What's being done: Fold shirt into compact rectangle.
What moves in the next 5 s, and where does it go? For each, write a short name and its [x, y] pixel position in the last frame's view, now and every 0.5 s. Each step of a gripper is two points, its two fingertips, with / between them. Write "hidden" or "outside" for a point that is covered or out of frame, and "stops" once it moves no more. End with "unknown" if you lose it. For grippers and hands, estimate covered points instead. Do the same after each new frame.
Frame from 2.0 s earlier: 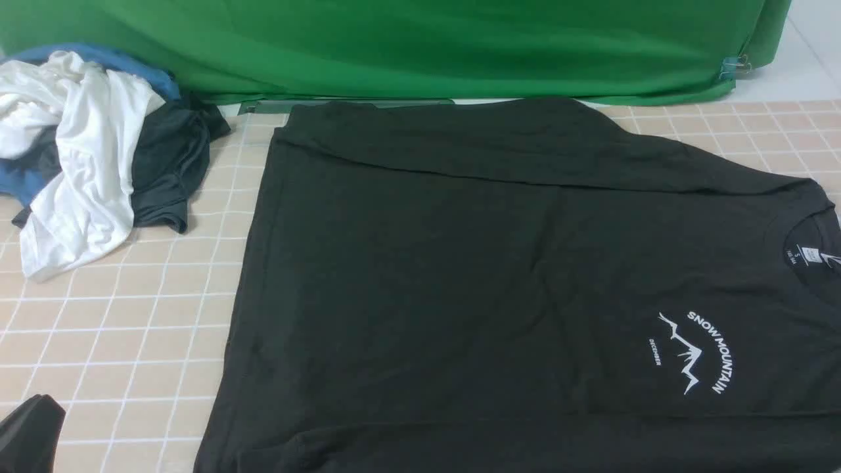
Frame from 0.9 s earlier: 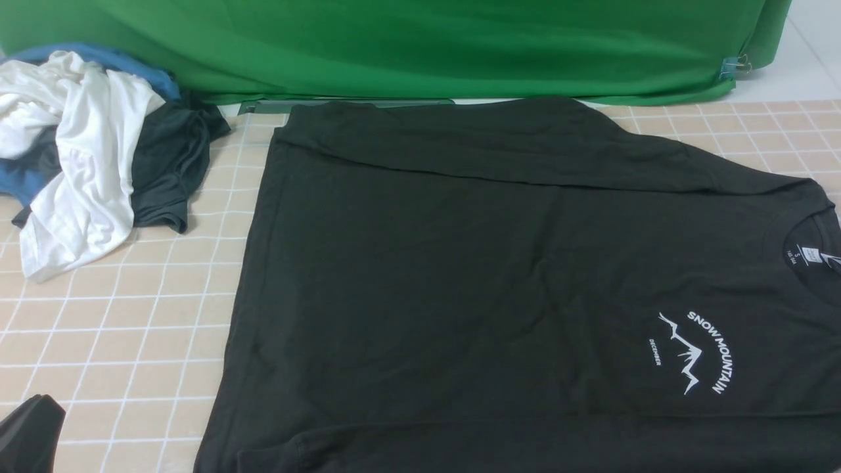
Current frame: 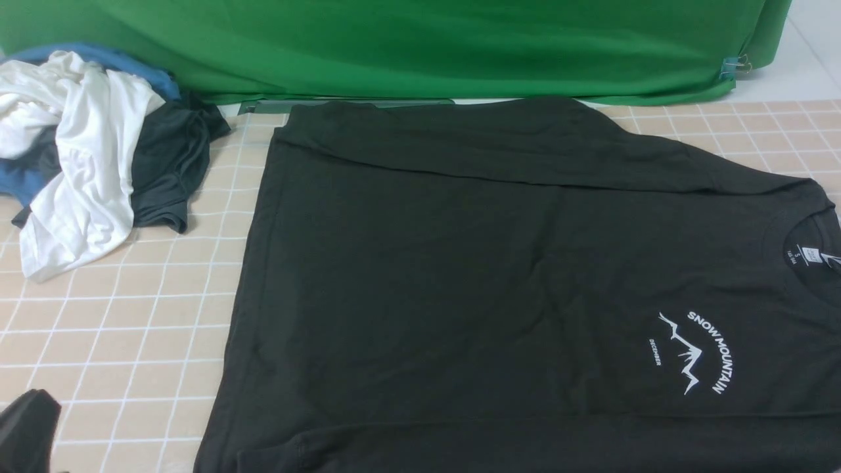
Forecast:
robot's left gripper: [34, 406]/[36, 406] [91, 390]/[90, 388] outside [145, 417]/[147, 416] outside outside [247, 449]/[284, 442] [233, 440]/[290, 438] [232, 463]/[290, 463] [262, 471]/[292, 472] [278, 430]/[281, 431]
robot's right gripper: outside outside outside outside outside [839, 329]/outside [837, 311]/outside [834, 310]/outside stops

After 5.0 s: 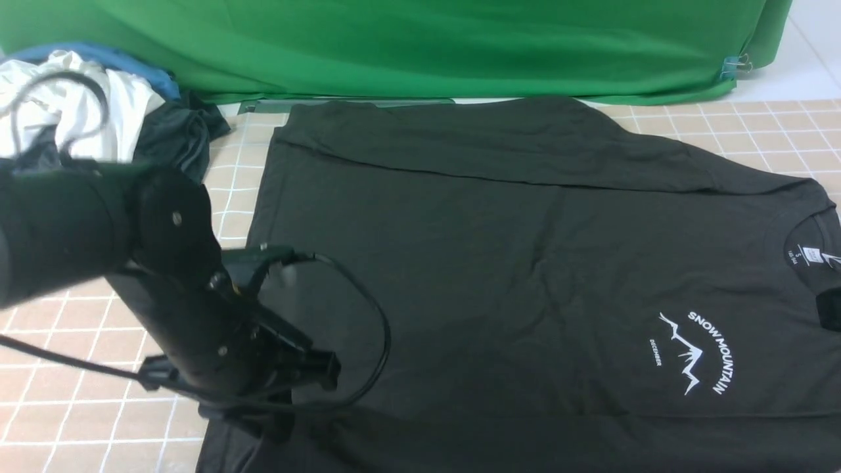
dark long-sleeve shirt: [519, 302] [516, 298] [505, 289] [505, 289] [505, 289] [505, 289] [505, 289] [505, 289] [505, 289] [503, 292] [498, 302]
robot's left gripper: [278, 430]/[281, 431] [272, 244]/[275, 244] [260, 229]/[263, 228] [262, 235]/[270, 234] [233, 126]/[273, 99] [302, 165]/[330, 140] [310, 146]/[334, 119] [308, 129]/[327, 108] [322, 123]/[324, 122] [292, 85]/[294, 84] [240, 261]/[242, 260]
robot's right gripper: [830, 310]/outside [830, 309]/outside [830, 308]/outside [830, 303]/outside [830, 293]/outside [830, 278]/outside [830, 269]/outside [830, 266]/outside [835, 265]/outside outside outside

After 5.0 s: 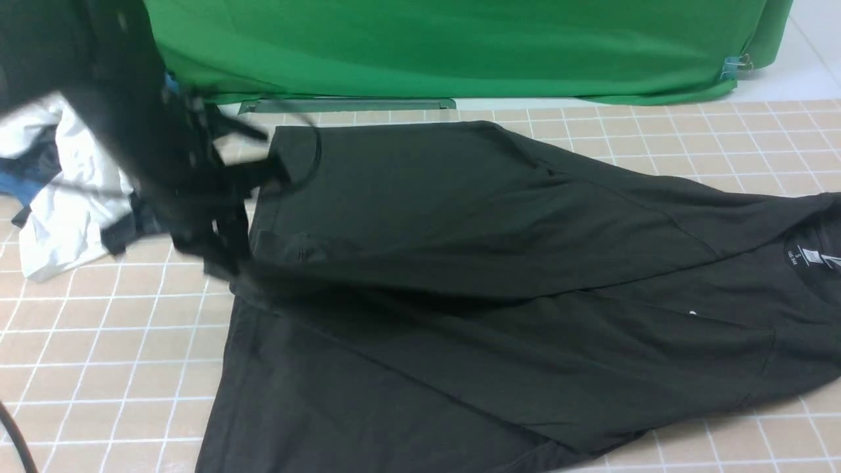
robot's left gripper: [240, 261]/[242, 260] [198, 317]/[246, 301] [154, 451]/[228, 425] outside outside [224, 431]/[228, 430] [218, 426]/[222, 425] [216, 427]/[219, 426] [212, 425]/[216, 425] [204, 420]/[208, 420] [203, 420]/[207, 420]
robot's right gripper: outside outside outside outside outside outside [792, 392]/outside [782, 380]/[840, 378] outside [818, 346]/outside [838, 383]/outside

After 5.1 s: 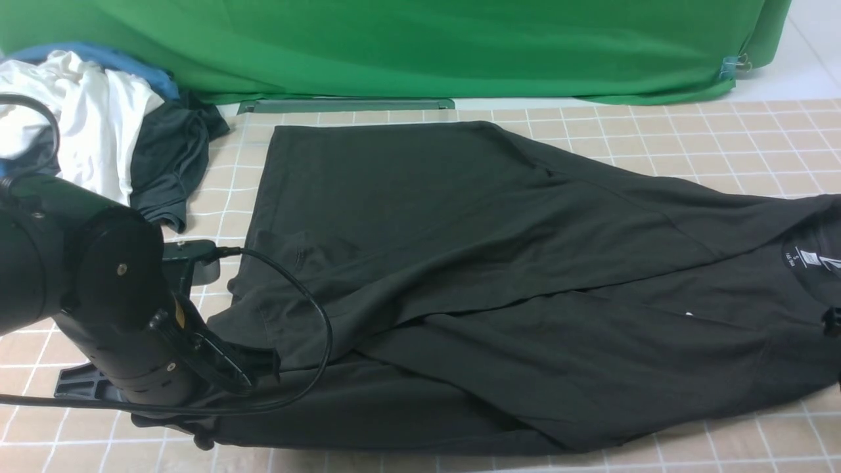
dark long-sleeve shirt: [502, 292] [502, 292] [502, 292] [517, 327] [519, 307] [517, 268] [520, 254] [526, 249] stops
robot's left gripper: [203, 420]/[207, 420] [203, 419]/[207, 419] [203, 419]/[207, 419] [173, 441]/[177, 441] [222, 359]/[225, 359] [273, 218]/[276, 217] [278, 171]/[279, 170] [277, 160]/[285, 157] [308, 209]/[344, 200] [338, 197]/[346, 194] [309, 150]/[312, 148]
robot's right gripper: outside [817, 368]/outside [810, 353]/[833, 365] outside outside outside outside outside [782, 143]/outside [731, 137]/[794, 136] [717, 156]/[765, 152]

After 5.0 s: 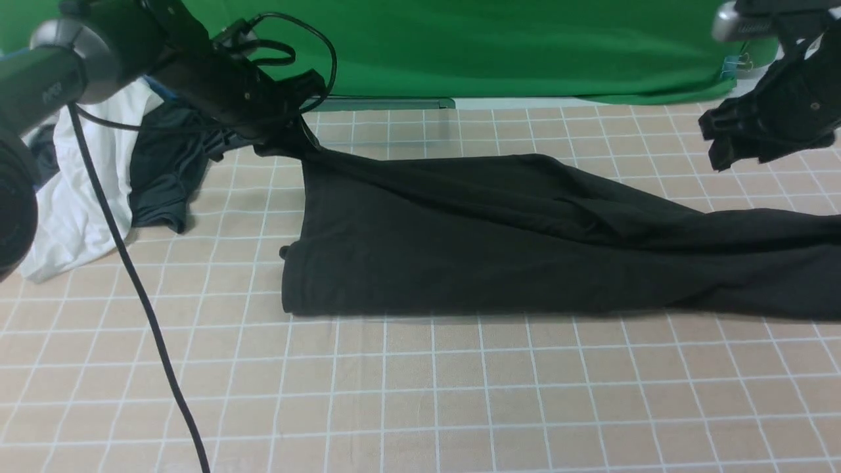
dark long-sleeve shirt: [524, 246] [524, 246] [524, 246] [526, 240] [528, 233] [531, 226] stops
robot's left gripper: [310, 149]/[312, 148] [312, 158]/[315, 157] [312, 158]/[314, 157] [311, 154]/[314, 153] [304, 135]/[307, 134] [287, 135]/[289, 134] [273, 132]/[286, 127] [241, 115]/[287, 97] [242, 139]/[288, 121] [269, 160]/[272, 159] [297, 273]/[298, 273]
robot's right gripper: [715, 160]/[757, 156] [642, 215]/[663, 208] [616, 234]/[636, 227] [618, 216]/[620, 216] [617, 157]/[619, 156] [604, 113]/[607, 113] [614, 143]/[627, 141] [568, 201]/[570, 201] [543, 116]/[545, 116] [639, 59]/[641, 59] [707, 135]/[709, 135]

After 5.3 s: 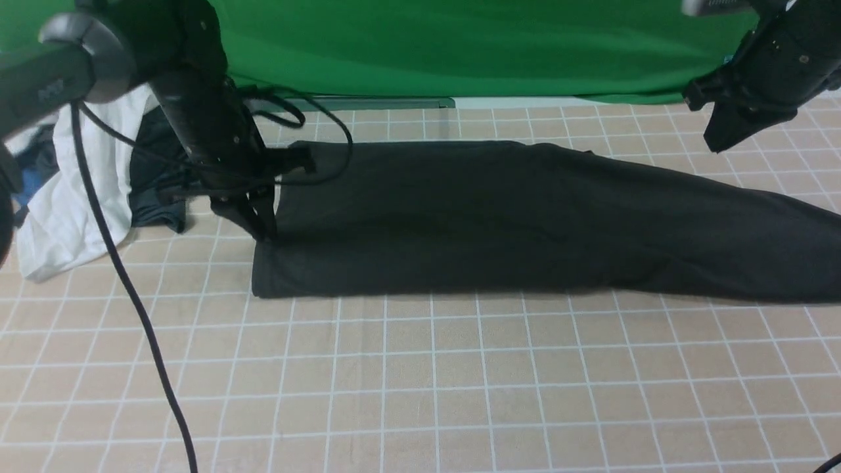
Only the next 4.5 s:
dark long-sleeve shirt: [528, 225] [528, 225] [530, 225] [530, 225] [530, 225] [530, 225] [509, 263] [479, 357] [471, 382] [473, 382]
robot's left gripper: [268, 241]/[271, 240] [241, 254]/[298, 239] [280, 271]/[318, 256] [286, 249]/[303, 244] [275, 242]/[292, 238] [278, 242]/[295, 238] [260, 262]/[277, 258] [178, 426]/[200, 422] [182, 458]/[204, 452] [189, 451]/[211, 445]
robot's right gripper: [713, 145]/[716, 145] [728, 116]/[731, 116] [729, 116]/[731, 116] [827, 196]/[830, 196] outside [838, 278]/outside outside outside outside outside

